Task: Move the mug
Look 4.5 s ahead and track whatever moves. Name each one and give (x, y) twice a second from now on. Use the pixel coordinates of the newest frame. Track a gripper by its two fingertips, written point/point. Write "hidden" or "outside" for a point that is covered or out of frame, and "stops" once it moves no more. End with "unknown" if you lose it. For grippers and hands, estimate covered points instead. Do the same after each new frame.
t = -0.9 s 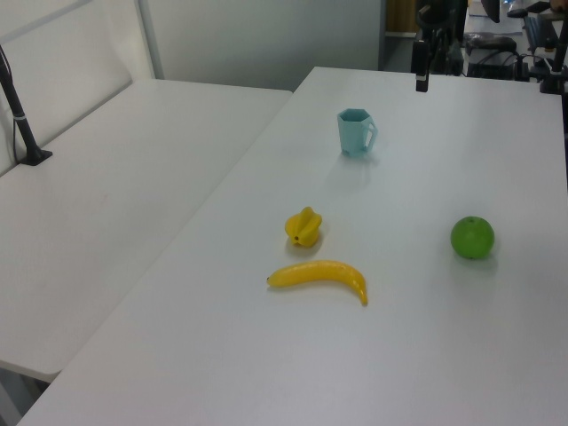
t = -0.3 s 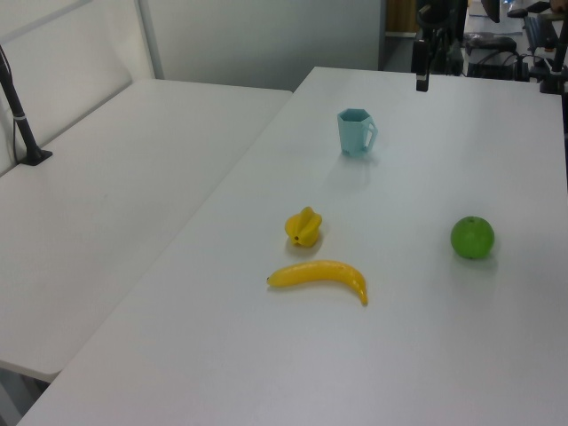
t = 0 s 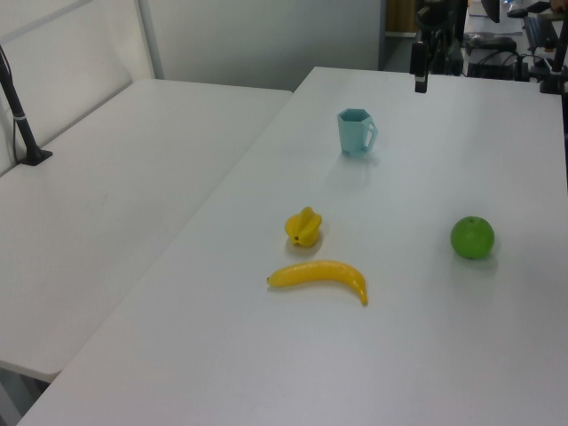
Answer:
light blue hexagonal mug: (357, 132) (357, 132) (357, 132) (357, 132) (352, 132) (360, 137) (379, 164) (393, 175) stops
gripper: (439, 73)/(422, 92) (415, 80)/(395, 97) (391, 110)/(371, 125) (380, 135)/(364, 148) (370, 141)/(365, 145) (376, 142)/(371, 146) (406, 171)/(402, 176) (415, 179)/(410, 186) (435, 162)/(422, 185) (433, 98)/(417, 120)

